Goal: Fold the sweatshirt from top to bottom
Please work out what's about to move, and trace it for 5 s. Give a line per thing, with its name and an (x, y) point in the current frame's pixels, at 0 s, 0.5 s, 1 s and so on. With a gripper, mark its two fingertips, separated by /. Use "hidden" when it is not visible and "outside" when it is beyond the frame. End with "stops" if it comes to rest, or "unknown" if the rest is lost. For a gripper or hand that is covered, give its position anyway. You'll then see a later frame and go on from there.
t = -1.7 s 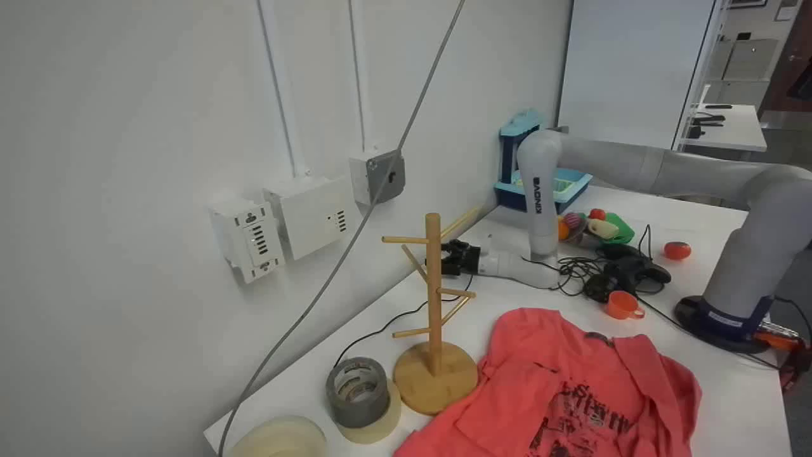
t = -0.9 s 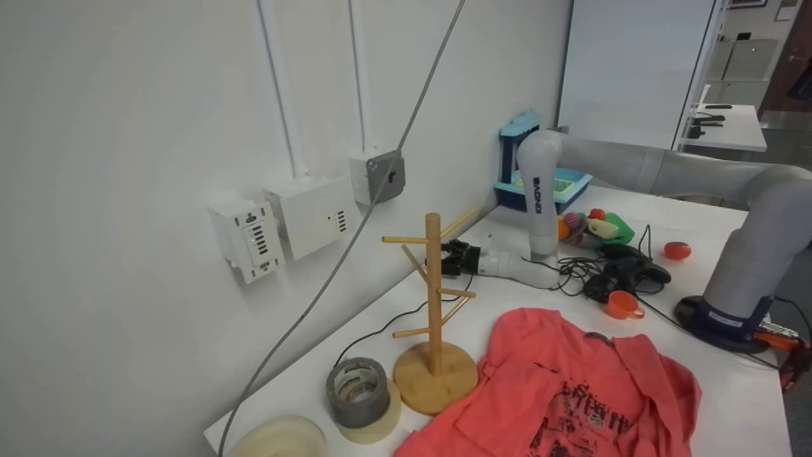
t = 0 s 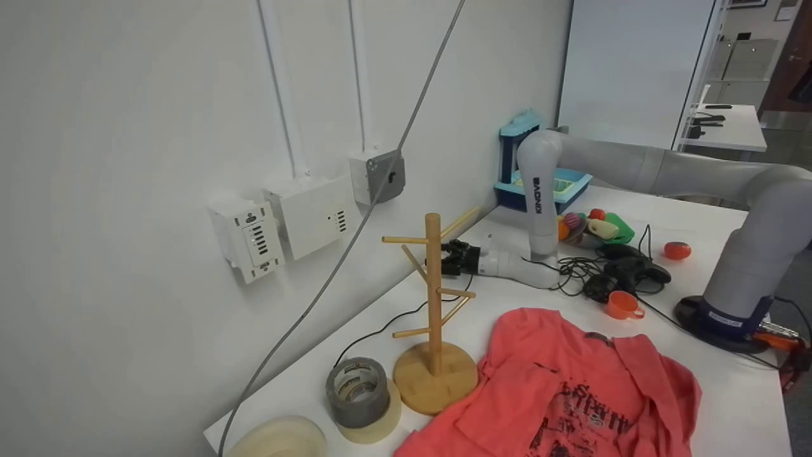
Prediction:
gripper: (800, 100)/outside (752, 77)/(752, 77) (748, 88)/(747, 90) (736, 184)/(723, 204) (738, 231)/(718, 255) (741, 271)/(721, 298) (737, 320)/(715, 347) (736, 325)/(712, 352) (723, 347)/(690, 366) (716, 355)/(682, 372) (705, 362)/(667, 373)

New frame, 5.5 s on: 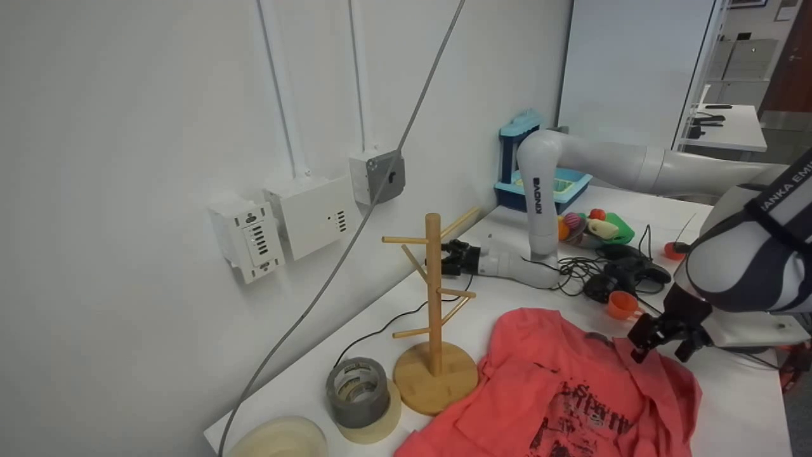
red printed sweatshirt: (566, 401) (566, 401) (567, 397) (568, 394) (571, 387) (566, 395) (563, 407) (560, 413) (563, 416) (569, 417) (562, 423)
gripper: (680, 358)/(639, 360) (678, 361)/(636, 359) (661, 363)/(641, 361) (644, 345)/(641, 345) (631, 305)/(629, 305) (628, 355)/(626, 355) (638, 418)/(635, 420) outside outside outside outside

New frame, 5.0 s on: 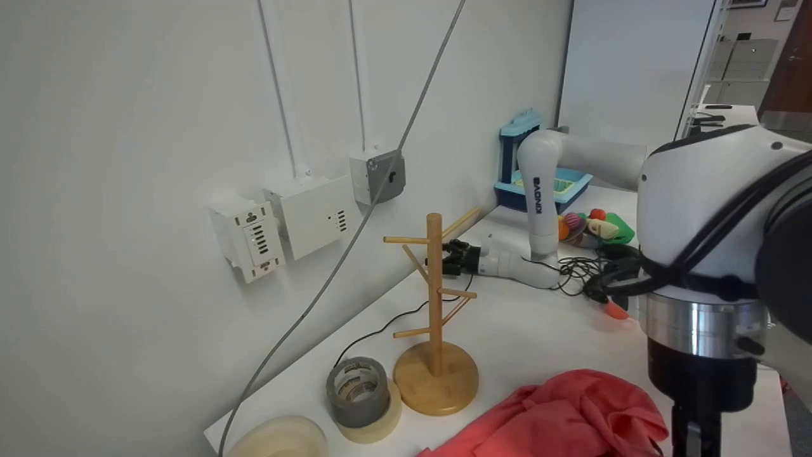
gripper: outside outside outside outside outside outside outside (649, 389)/(615, 412) (670, 385)/(628, 394) (680, 396)/(635, 393) (682, 432)/(637, 426)

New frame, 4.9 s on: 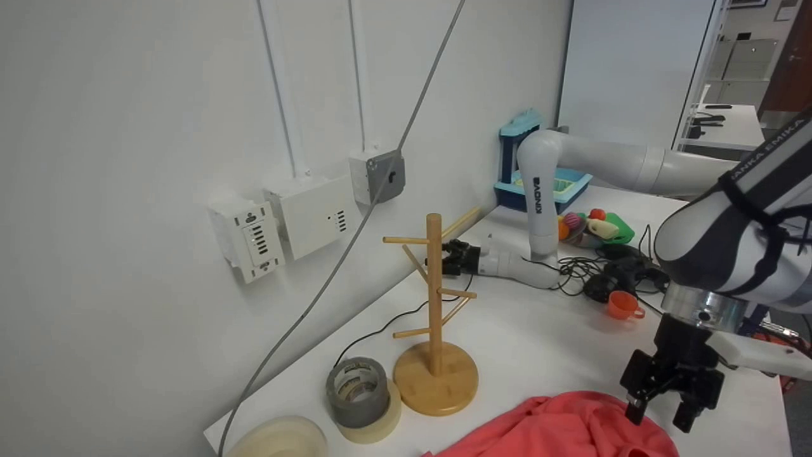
red printed sweatshirt: (565, 432) (565, 432) (565, 432) (564, 432) (553, 433) (538, 438) (523, 442) (512, 441) stops
gripper: (682, 428)/(637, 422) (668, 443)/(631, 438) (652, 445)/(640, 444) (658, 444)/(656, 444) (627, 454)/(626, 456) (577, 454)/(575, 456) (522, 455)/(520, 456) (478, 444)/(468, 451) (504, 437)/outside outside outside

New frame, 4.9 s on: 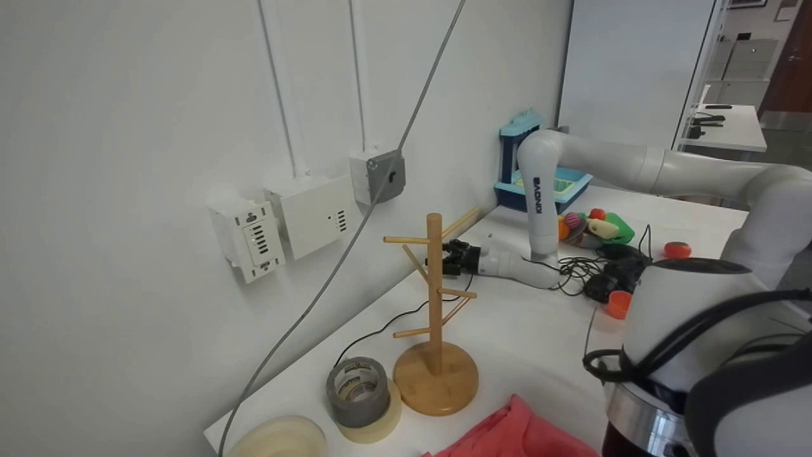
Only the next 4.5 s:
red printed sweatshirt: (513, 437) (515, 436) (552, 432) (569, 419) stops
gripper: outside outside outside (630, 422)/outside (632, 405)/(613, 446) (660, 440)/outside outside (670, 436)/outside (672, 392)/(649, 431) (679, 388)/(658, 427)

